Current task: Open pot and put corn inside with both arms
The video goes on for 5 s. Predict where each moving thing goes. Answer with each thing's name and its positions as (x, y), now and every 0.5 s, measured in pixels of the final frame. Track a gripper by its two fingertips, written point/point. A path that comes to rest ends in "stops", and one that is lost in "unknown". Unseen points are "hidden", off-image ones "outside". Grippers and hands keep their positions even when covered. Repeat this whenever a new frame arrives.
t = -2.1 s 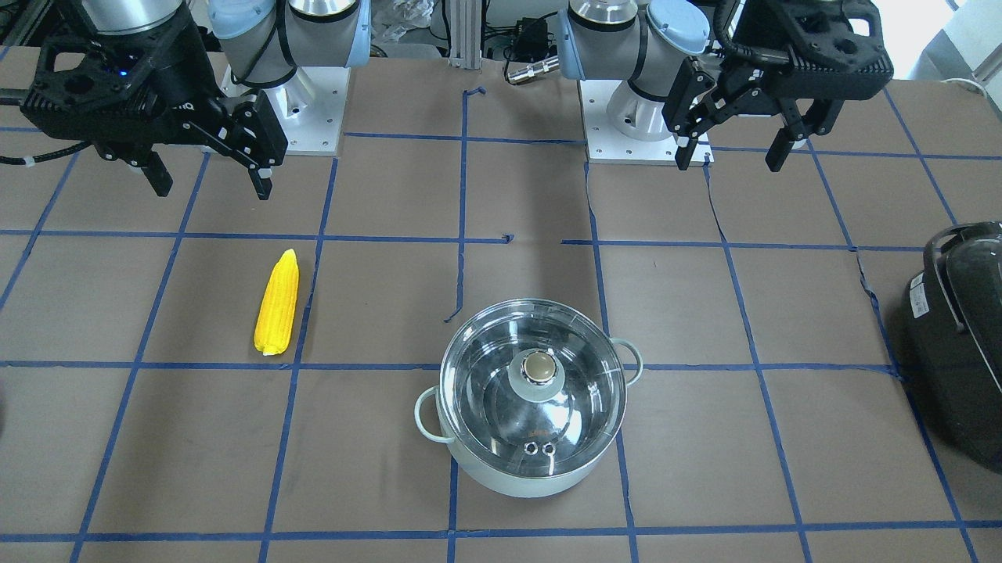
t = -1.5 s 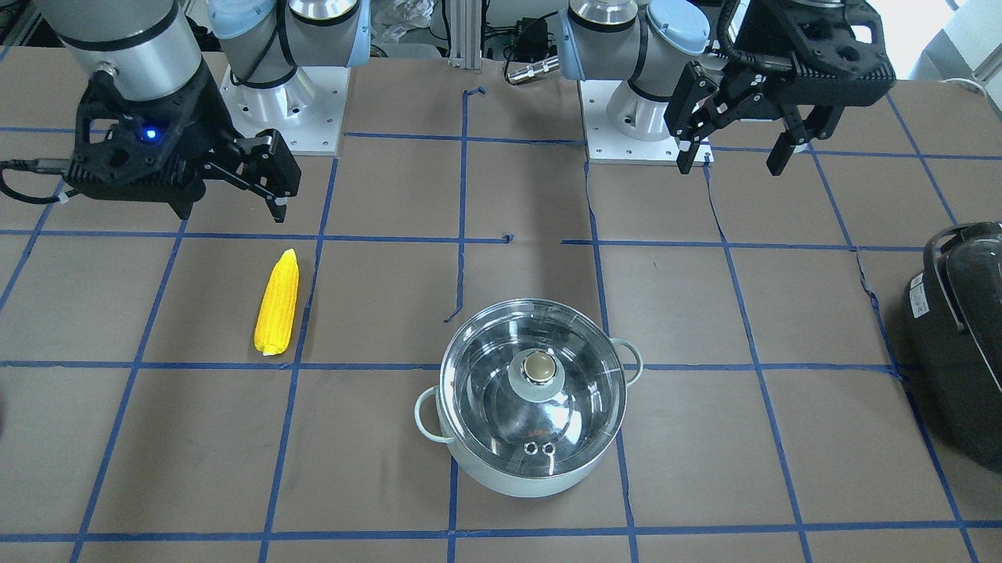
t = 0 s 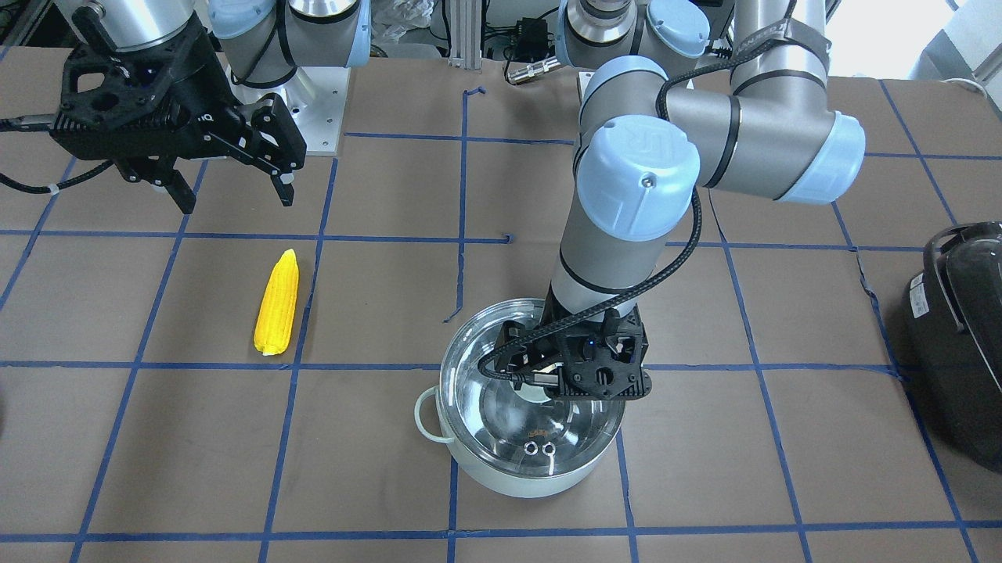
glass pot lid: (532, 386) (532, 386) (531, 388) (530, 389) (534, 388) (598, 374) (701, 360) (784, 364) (785, 375) (774, 373) (765, 372)
robot's left gripper: (596, 378)/(522, 379) (570, 376)/(498, 376) (565, 369)/(498, 369) (555, 371)/(507, 371) (552, 374)/(515, 374) (596, 354)/(557, 356) (748, 338)/(711, 341) (811, 352)/(780, 352) (805, 368)/(775, 368) (794, 366)/(765, 363) (787, 364)/(758, 360)
robot's right gripper: (286, 200)/(196, 207) (286, 199)/(196, 206) (287, 199)/(196, 206) (286, 199)/(196, 205) (287, 199)/(197, 205) (284, 200)/(195, 203) (281, 201)/(193, 200) (277, 213)/(190, 210) (275, 219)/(189, 215) (276, 222)/(190, 219) (263, 224)/(177, 218)

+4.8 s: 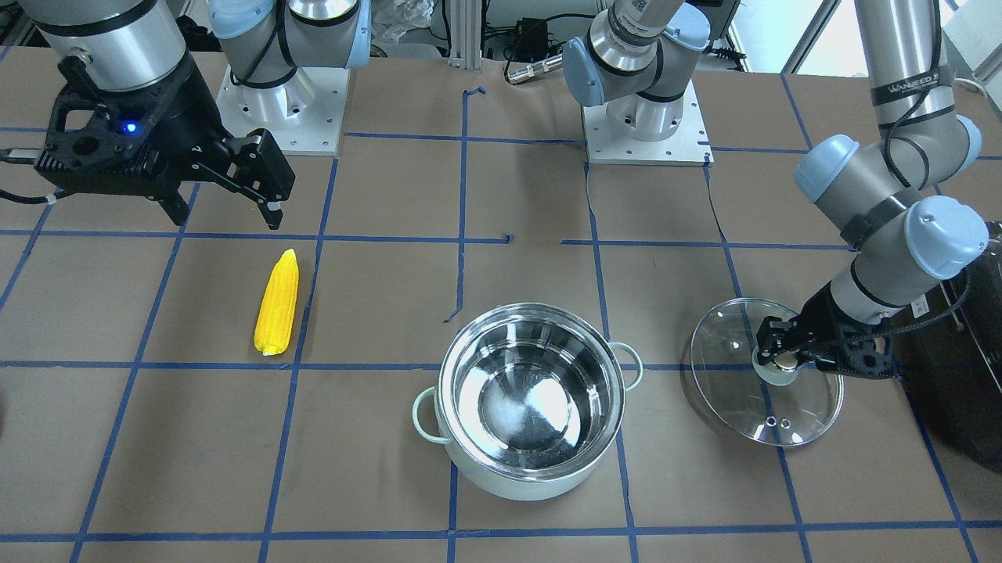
yellow corn cob: (277, 303) (277, 303) (277, 303) (277, 303) (277, 303) (277, 303) (276, 304) (269, 313) (269, 327) (317, 374) (406, 383)
robot's left gripper: (787, 364)/(759, 361) (786, 364)/(758, 360) (791, 363)/(754, 358) (810, 346)/(761, 338) (797, 263)/(736, 252) (775, 186)/(707, 178) (721, 162)/(645, 153) (722, 167)/(642, 157) (719, 169)/(640, 159) (718, 174)/(639, 164) (717, 185)/(639, 176)
robot's right gripper: (273, 222)/(187, 218) (256, 229)/(170, 222) (254, 231)/(168, 224) (262, 267)/(178, 261) (285, 311)/(216, 306) (299, 301)/(246, 296) (306, 295)/(261, 291) (296, 297)/(269, 295) (284, 317)/(259, 315) (340, 353)/(310, 352) (484, 372)/(460, 370)

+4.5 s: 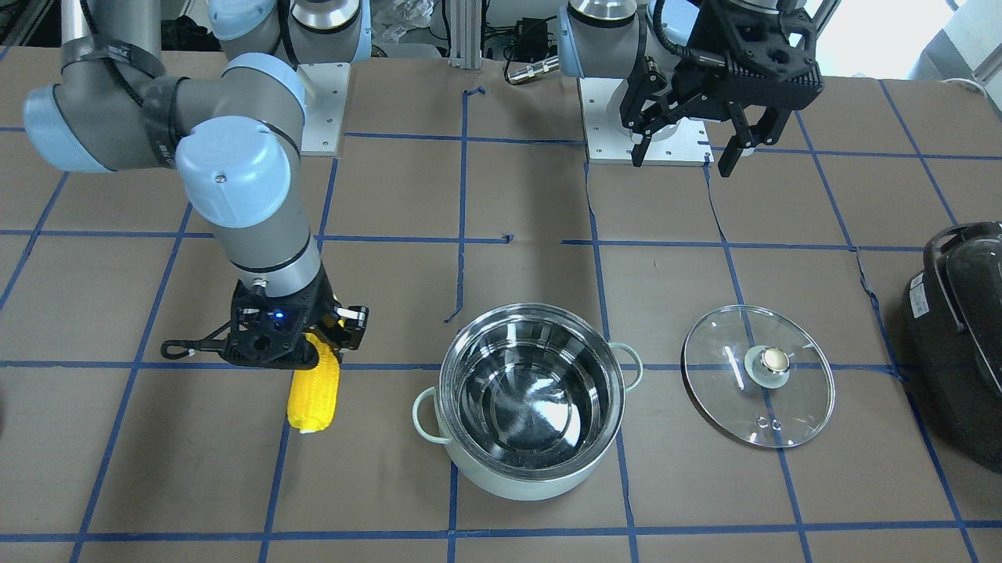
yellow corn cob: (316, 374) (405, 383) (494, 392) (540, 399) (537, 402) stops
robot's right gripper: (339, 353)/(309, 351) (483, 372)/(459, 370) (546, 381)/(524, 381) (553, 369)/(513, 370) (516, 318)/(444, 322) (385, 251)/(301, 247) (313, 206)/(226, 201) stops

